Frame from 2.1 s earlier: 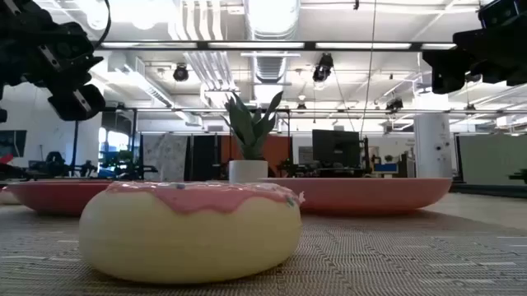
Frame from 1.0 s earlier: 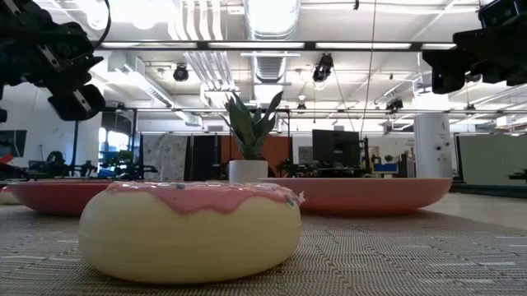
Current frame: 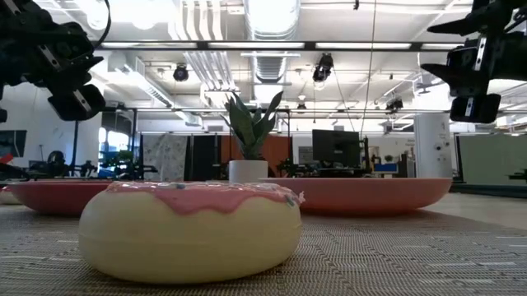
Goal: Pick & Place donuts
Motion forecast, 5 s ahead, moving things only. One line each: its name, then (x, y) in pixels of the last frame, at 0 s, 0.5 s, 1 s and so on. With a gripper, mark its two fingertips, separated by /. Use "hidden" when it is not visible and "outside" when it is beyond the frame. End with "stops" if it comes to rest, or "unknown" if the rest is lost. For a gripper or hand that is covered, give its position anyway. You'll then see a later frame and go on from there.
large lavender-frosted donut: hidden hidden hidden hidden hidden hidden (478, 150) (396, 133) (380, 171) (387, 183) (390, 188)
robot's right gripper: (425, 35)/(421, 66) (469, 73)/(463, 109) (500, 125)/(491, 148) outside/(514, 173) outside outside (505, 135)/(503, 136) (384, 173)/(383, 173) (390, 178)/(386, 179) (397, 150)/(376, 155) (474, 132)/(431, 141)

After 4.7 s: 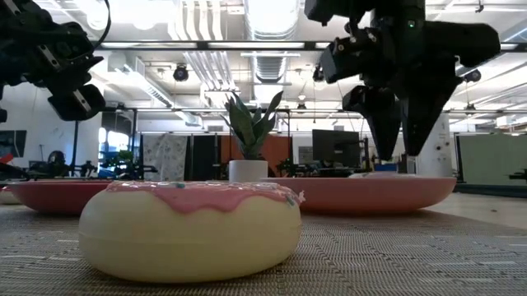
large chocolate-frosted donut: hidden hidden hidden hidden hidden hidden hidden (348, 120) (312, 163) (321, 171) (324, 187)
robot's left gripper: (95, 68)/(84, 50) (95, 68)/(84, 50) (95, 68)/(84, 50) (95, 68)/(84, 50) (95, 68)/(84, 50) (95, 68)/(84, 50) (95, 68)/(84, 50) (96, 66)/(82, 51) (96, 67)/(83, 51) (98, 58)/(91, 39) (115, 35)/(109, 17)
robot's right gripper: (412, 155)/(387, 159) outside/(492, 128) outside outside outside outside outside (340, 134)/(340, 135) (324, 181)/(330, 185) (328, 169)/(338, 174) (307, 117)/(320, 127)

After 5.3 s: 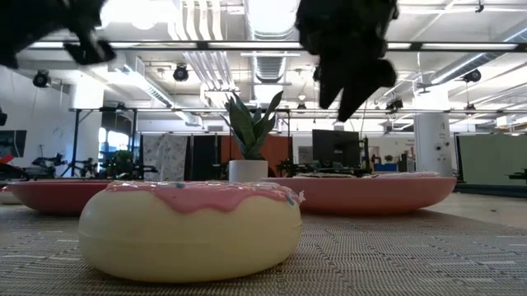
large pink-frosted donut: (190, 232) (190, 232) (190, 232) (190, 232) (190, 232) (194, 231) (216, 225) (311, 131) (340, 148) (327, 164) (328, 170)
robot's left gripper: outside (159, 21)/outside (218, 33)/(209, 10) (223, 158)/(212, 150) (220, 172)/(211, 165) (223, 198)/(209, 196) (233, 210)/(228, 211) (316, 100)/(316, 100) (326, 151)/(332, 149) (294, 161)/(300, 160) (260, 71)/(268, 63)
robot's right gripper: (324, 110)/(339, 121) (376, 91)/(391, 97) (410, 93)/(419, 98) (426, 84)/(433, 91) (422, 92)/(428, 97) (417, 92)/(423, 98) (416, 92)/(422, 97) (415, 86)/(420, 91) (415, 84)/(420, 89) (413, 83)/(419, 89) (366, 91)/(376, 104)

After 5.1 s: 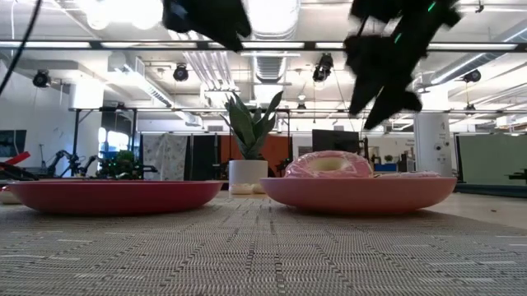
small red-frosted donut: hidden hidden hidden hidden (254, 141) (194, 164) (168, 178) hidden hidden hidden hidden
small red-frosted donut: (12, 196) (12, 196) (12, 196) (12, 196) (12, 196) (12, 196) (12, 196) (12, 196) (12, 196) (12, 196) (34, 179)
robot's left gripper: (242, 52)/(249, 42) (186, 51)/(191, 38) (165, 64)/(169, 53) (166, 64)/(170, 52) (151, 67)/(156, 56) (141, 51)/(145, 39) (114, 64)/(117, 54) (47, 100)/(50, 95) (15, 164)/(18, 162) (22, 187)/(27, 187) (30, 193)/(31, 193)
robot's right gripper: (351, 118)/(364, 130) (297, 170)/(313, 176) (292, 187)/(306, 189) (296, 186)/(303, 189) (258, 137)/(259, 137) (200, 154)/(200, 154) (180, 156)/(190, 165) (207, 113)/(217, 125) (250, 104)/(258, 116) stops

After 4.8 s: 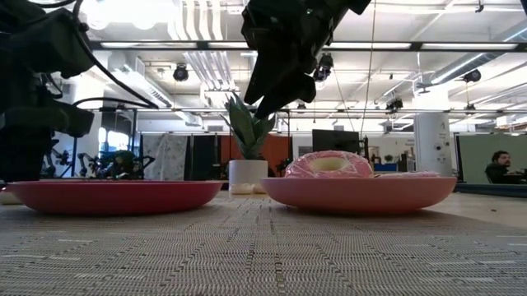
small red-frosted donut: (12, 196) (77, 163) (161, 169) (165, 179) (169, 167) (176, 151) (185, 147) (172, 176) (167, 178) stops
robot's left gripper: (21, 200)/(25, 200) (106, 139)/(106, 139) (173, 172)/(173, 172) (165, 173)/(170, 171) (172, 168)/(177, 166) (176, 158)/(179, 154) (188, 147)/(194, 139) (166, 153)/(171, 148) (170, 108)/(177, 99) (169, 75)/(177, 63) (169, 76)/(177, 65)
robot's right gripper: (249, 103)/(258, 116) (250, 104)/(258, 117) (260, 100)/(268, 111) (264, 111)/(274, 120) (275, 130)/(287, 137) (220, 87)/(224, 102) (193, 105)/(196, 115) (189, 137)/(192, 144) (266, 140)/(270, 142) (261, 174)/(273, 180) (262, 187)/(275, 191)

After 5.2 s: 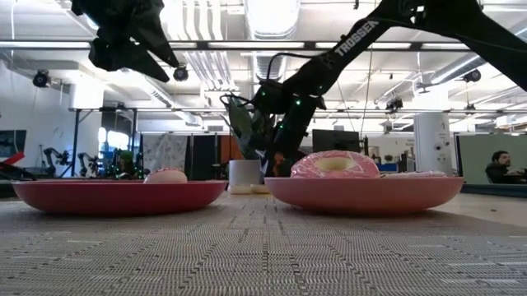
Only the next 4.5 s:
small cream-coloured donut: (263, 188) (263, 167) (260, 56) hidden hidden hidden hidden hidden hidden hidden
robot's left gripper: (169, 76)/(177, 65) (169, 76)/(177, 65) (189, 35)/(197, 17) outside outside outside outside outside outside outside
robot's right gripper: (262, 186)/(272, 189) (270, 172)/(270, 172) (258, 44)/(258, 44) outside outside outside outside outside outside outside

